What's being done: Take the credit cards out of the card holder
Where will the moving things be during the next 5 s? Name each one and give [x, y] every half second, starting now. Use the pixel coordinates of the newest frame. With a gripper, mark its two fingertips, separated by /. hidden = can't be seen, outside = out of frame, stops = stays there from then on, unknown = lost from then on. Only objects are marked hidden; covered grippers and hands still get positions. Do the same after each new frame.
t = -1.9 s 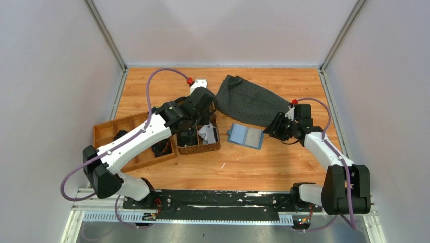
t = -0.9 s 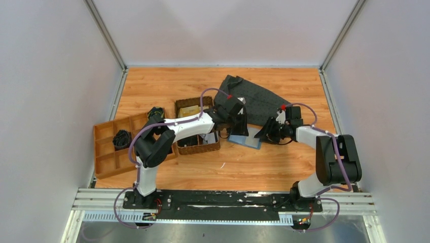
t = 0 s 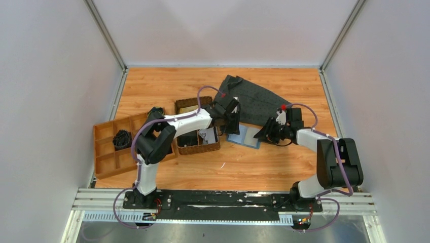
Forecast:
robot's left gripper: [234, 133]/[239, 133] [235, 135]/[240, 135] [236, 136]/[241, 136] [236, 136]/[242, 136] [235, 134]/[241, 134] [235, 132]/[241, 133] [235, 133]/[240, 133] [237, 133]/[242, 133] [243, 138]/[248, 138] [248, 142]/[253, 141] [250, 139]/[255, 138]

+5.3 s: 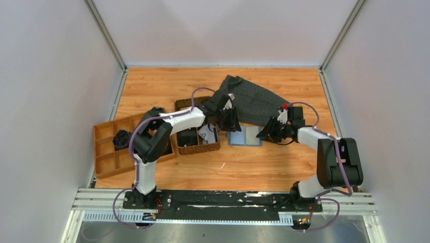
robot's left gripper: [236, 131]/[241, 130] [233, 135]/[238, 134] [233, 135]/[238, 134] [233, 135]/[238, 134] [233, 135]/[238, 134] [233, 135]/[238, 134] [232, 133]/[237, 132] [229, 126]/[234, 126] [228, 126]/[234, 125] [232, 132]/[237, 131] [231, 132]/[236, 131]
robot's right gripper: [257, 136]/[260, 138] [256, 137]/[259, 139] [256, 135]/[260, 137] [254, 137]/[258, 139] [251, 138]/[254, 139] [246, 135]/[250, 136] [240, 135]/[244, 136] [234, 131]/[237, 132] [233, 131]/[237, 132] [238, 133]/[241, 135] [236, 132]/[239, 134]

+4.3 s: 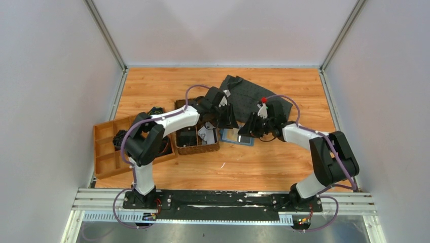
blue card holder: [238, 136] [238, 136] [238, 135] [237, 134] [236, 134] [241, 136] [246, 138] [251, 141] stops
gold credit card: [232, 134] [232, 134] [232, 134] [231, 133] [230, 133] [236, 134] [242, 136] [248, 138] stops
robot's left gripper: [233, 128]/[238, 127] [231, 132]/[236, 131] [231, 132]/[236, 131] [231, 132]/[236, 131] [231, 132]/[236, 131] [226, 129]/[232, 129] [231, 131]/[236, 131] [242, 132]/[245, 133] stops
robot's right gripper: [238, 133]/[241, 134] [237, 133]/[239, 134] [236, 132]/[238, 134] [234, 131]/[235, 132] [238, 131]/[238, 132] [247, 130]/[247, 131] [257, 139]/[258, 139] [255, 140]/[257, 141] [252, 139]/[253, 140] stops

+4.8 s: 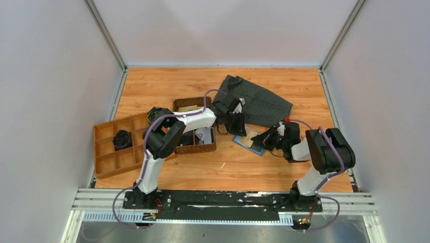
gold credit card: [249, 139] [251, 140] [256, 143] [261, 145] [261, 143] [259, 132] [254, 131] [248, 131] [232, 122] [201, 115] [192, 109]
robot's left gripper: [243, 136]/[246, 136] [244, 136]/[246, 136] [244, 136]/[247, 136] [242, 136]/[245, 136] [238, 131]/[244, 132] [242, 132]/[249, 132] [245, 133]/[252, 132] [247, 131]/[248, 130] [234, 123]/[234, 123] [202, 117]/[202, 117] [189, 104]/[189, 104]
robot's right gripper: [251, 139]/[251, 139] [253, 141]/[253, 141] [259, 143]/[259, 143] [266, 146]/[266, 146] [265, 144]/[265, 144] [263, 132]/[263, 132] [256, 130]/[256, 130] [250, 132]/[250, 132] [248, 125]/[250, 128] [249, 128]/[253, 131] [250, 130]/[254, 133]

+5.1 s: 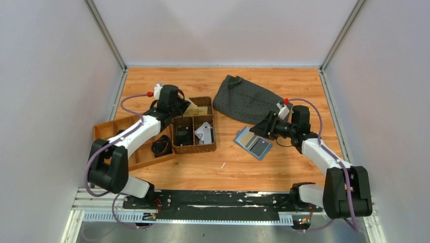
robot's left gripper: [189, 102]/[189, 102] [190, 105]/[190, 105] [190, 108]/[191, 105] [200, 96]/[201, 93] [254, 125]/[258, 125] [245, 136]/[252, 137] [241, 135]/[248, 138] [242, 138]/[249, 140] [254, 143]/[260, 144] [261, 146]/[267, 146] [253, 139]/[259, 139]
robot's right gripper: [250, 130]/[254, 133] [250, 131]/[254, 134] [250, 132]/[254, 135] [251, 132]/[256, 135] [257, 143]/[260, 146] [260, 145]/[263, 147] [265, 146]/[269, 148] [266, 146]/[269, 149] [268, 146]/[271, 149] [270, 144]/[273, 147] [273, 141]/[277, 144]

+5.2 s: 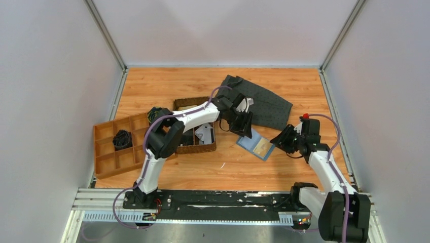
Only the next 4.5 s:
robot's left gripper: [245, 136]/[252, 137] [254, 132]/[260, 133] [254, 143]/[261, 143] [253, 146]/[259, 146] [252, 146]/[256, 145] stops
robot's right gripper: [271, 141]/[275, 144] [266, 142]/[270, 145] [266, 145]/[269, 148] [265, 143]/[268, 146] stops

